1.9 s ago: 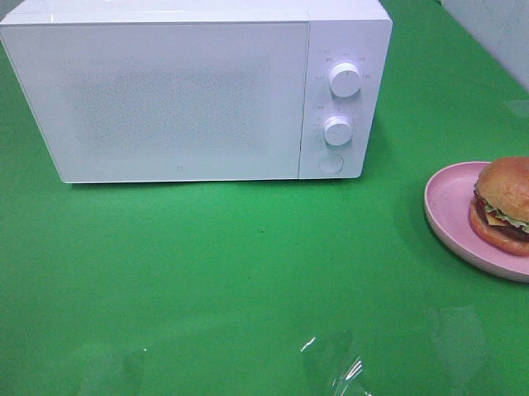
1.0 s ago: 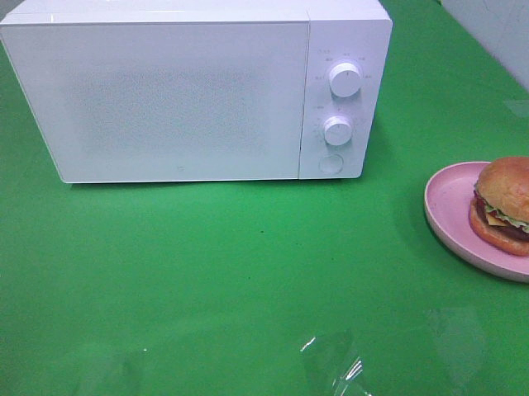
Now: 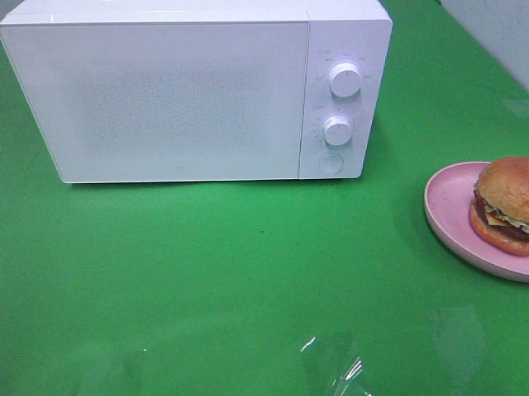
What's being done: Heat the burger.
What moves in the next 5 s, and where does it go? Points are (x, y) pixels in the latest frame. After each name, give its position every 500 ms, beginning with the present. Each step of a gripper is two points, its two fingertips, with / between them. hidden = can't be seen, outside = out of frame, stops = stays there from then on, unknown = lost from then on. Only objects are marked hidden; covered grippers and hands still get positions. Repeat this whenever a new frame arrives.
black robot gripper: outside outside outside outside outside outside (347, 171)/(350, 167) (325, 185)/(329, 181) (314, 178)/(317, 174) (317, 167)/(321, 165) (324, 163)/(326, 166)

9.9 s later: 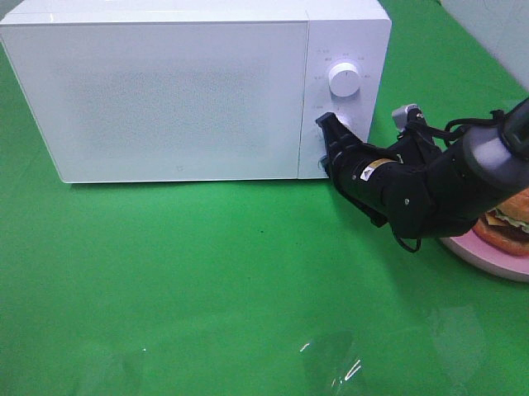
black robot gripper: (326, 162)/(328, 165) (323, 167)/(325, 170) (330, 171)/(333, 174) (346, 175)/(349, 178) (335, 169)/(338, 172) (320, 165)/(322, 168) (322, 165)/(324, 169) (324, 166)/(326, 169) stops

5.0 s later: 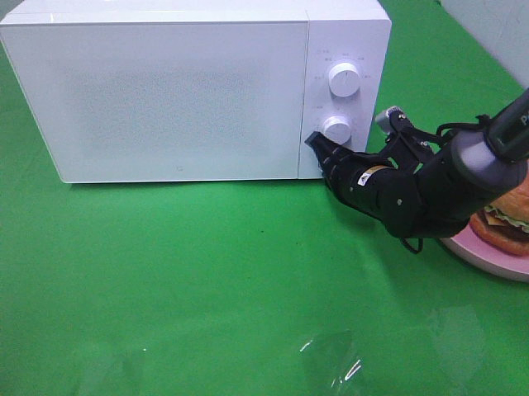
black robot gripper: (326, 166)/(329, 168) (325, 163)/(327, 167) (323, 163)/(326, 166) (323, 164)/(325, 167) (323, 166)/(324, 169) (334, 164)/(336, 165) (353, 159)/(356, 158) (372, 153)/(375, 150) (470, 205)/(474, 201) (500, 198)/(504, 194) (437, 162)/(441, 158)

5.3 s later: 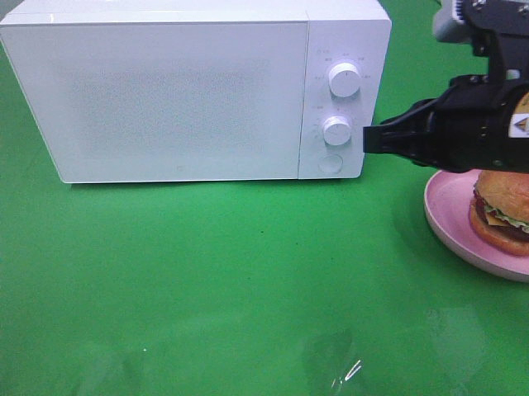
white microwave door: (165, 103) (165, 103) (165, 103) (165, 103) (165, 103) (164, 113) (121, 163) (78, 187) (60, 196) stops
black robot gripper: (378, 144)/(381, 141) (344, 155)/(347, 155) (328, 163)/(330, 166) (324, 162)/(326, 166) (322, 163)/(324, 167) (323, 162)/(326, 165) (323, 162)/(326, 165) (346, 157)/(350, 156) (375, 157)/(404, 154) (398, 177)/(450, 174) (409, 213)/(448, 209)

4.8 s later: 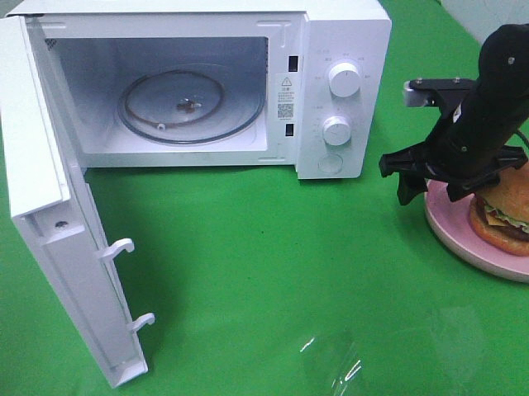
pink plate: (506, 221) (507, 220) (508, 219) (509, 218) (509, 218) (509, 217) (509, 217) (484, 222) (430, 223) (368, 218) (318, 215)
burger: (512, 205) (512, 205) (513, 204) (514, 204) (514, 203) (514, 200) (512, 200) (494, 203) (442, 198) (374, 185) (319, 174)
black robot gripper: (403, 204)/(454, 200) (417, 227)/(441, 221) (426, 229)/(441, 223) (424, 233)/(448, 224) (413, 241)/(458, 229) (424, 244)/(449, 234) (433, 247)/(447, 238) (424, 259)/(435, 250) (398, 267)/(407, 259) (368, 270)/(375, 261) (344, 272)/(350, 262)

